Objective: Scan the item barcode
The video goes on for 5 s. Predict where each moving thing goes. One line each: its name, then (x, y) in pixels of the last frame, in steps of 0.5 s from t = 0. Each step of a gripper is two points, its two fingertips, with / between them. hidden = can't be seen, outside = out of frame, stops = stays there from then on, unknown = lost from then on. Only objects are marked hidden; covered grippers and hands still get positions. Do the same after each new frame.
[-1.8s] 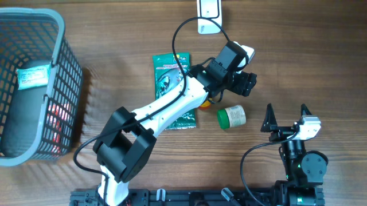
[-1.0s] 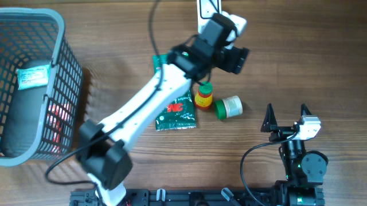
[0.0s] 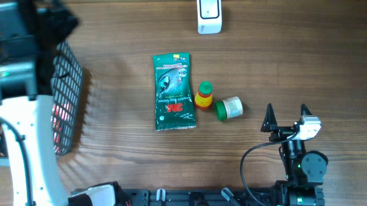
red coffee stick sachet: (55, 127) (55, 127) (55, 127) (55, 127) (55, 127) (55, 127) (55, 127) (55, 126) (52, 123) (39, 112) (46, 114)
small red and white packet: (60, 115) (60, 115) (60, 115) (60, 115) (60, 115) (60, 115) (60, 115) (60, 115) (56, 112) (43, 100) (49, 102)
robot's left gripper: (27, 38)/(53, 10) outside/(3, 37) (21, 104)/(21, 77) (38, 116)/(38, 95) (50, 125)/(50, 108) (54, 126)/(54, 109) (54, 125)/(53, 109) (57, 121)/(57, 119) (52, 117)/(52, 116) (36, 106)/(35, 103) (35, 104)/(35, 104)

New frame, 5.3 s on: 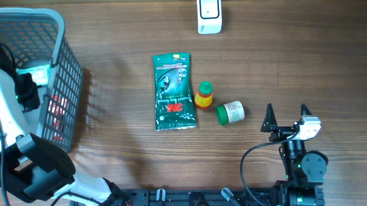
red coffee stick sachet: (56, 119) (56, 119) (56, 119) (56, 119) (56, 119) (56, 119) (56, 119) (40, 105) hidden hidden hidden
robot's left gripper: (35, 108)/(35, 102) (42, 112)/(37, 92) (52, 116)/(47, 94) (51, 114)/(46, 92) (52, 113)/(47, 90) (57, 106)/(56, 99) (56, 102)/(56, 102) (34, 88)/(34, 88) (11, 76)/(11, 76) (70, 55)/(70, 55) (131, 59)/(131, 59)

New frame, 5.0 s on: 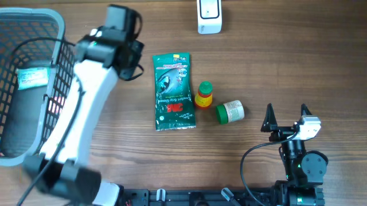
red coffee stick sachet: hidden (130, 78) (130, 72) (131, 73) (133, 75) (135, 79) (139, 83) (140, 85) stops
robot's left gripper: (131, 59)/(131, 59) (138, 69)/(138, 68) (135, 64)/(135, 64) (136, 67)/(136, 67) (136, 67)/(137, 67) (143, 70)/(143, 70) (147, 75)/(147, 75) (148, 74)/(149, 73) (146, 77)/(151, 68) (142, 85)/(154, 63) (129, 68)/(141, 40)

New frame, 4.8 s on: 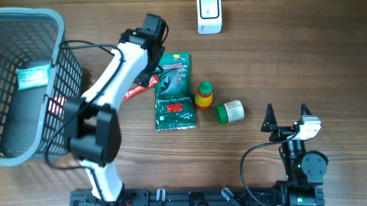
robot's left gripper: (141, 80)/(152, 57) (111, 60)/(122, 28) (90, 57)/(99, 22) (54, 61)/(59, 22) (13, 75)/(6, 35) outside (27, 104)/(21, 76) (43, 108)/(42, 87) (48, 113)/(49, 93) (57, 115)/(57, 101) (55, 108)/(55, 105)

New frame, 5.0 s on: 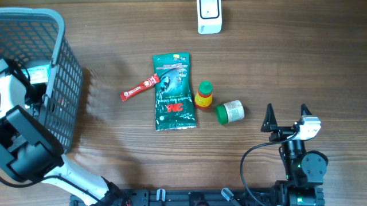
small red and white packet: (57, 104) (36, 84) (42, 60) (96, 51) (133, 68) (144, 88) (148, 93) stops
robot's left gripper: (55, 108)/(55, 105) (25, 86)/(24, 81) (28, 60)/(28, 55) (96, 46)/(100, 43) (133, 63)/(135, 63) (146, 83)/(150, 84) (141, 83)/(165, 90) (132, 29)/(162, 39) outside (5, 26)/outside outside

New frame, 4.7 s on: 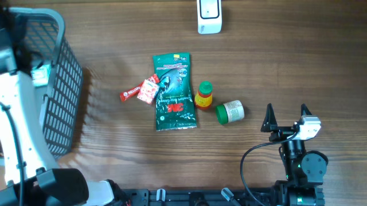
light teal wipes pack: (36, 77) (36, 77) (36, 77) (36, 77) (36, 77) (36, 77) (55, 59) (79, 37) (128, 28) (163, 55) (179, 76)
robot's left gripper: outside/(1, 22) outside (19, 94)/(13, 66) (31, 93)/(26, 71) (36, 90)/(33, 75) (37, 79)/(37, 78) (18, 59)/(18, 58) (36, 32)/(36, 31) (122, 25)/(123, 24) (156, 48)/(157, 48) (174, 69)/(179, 67)

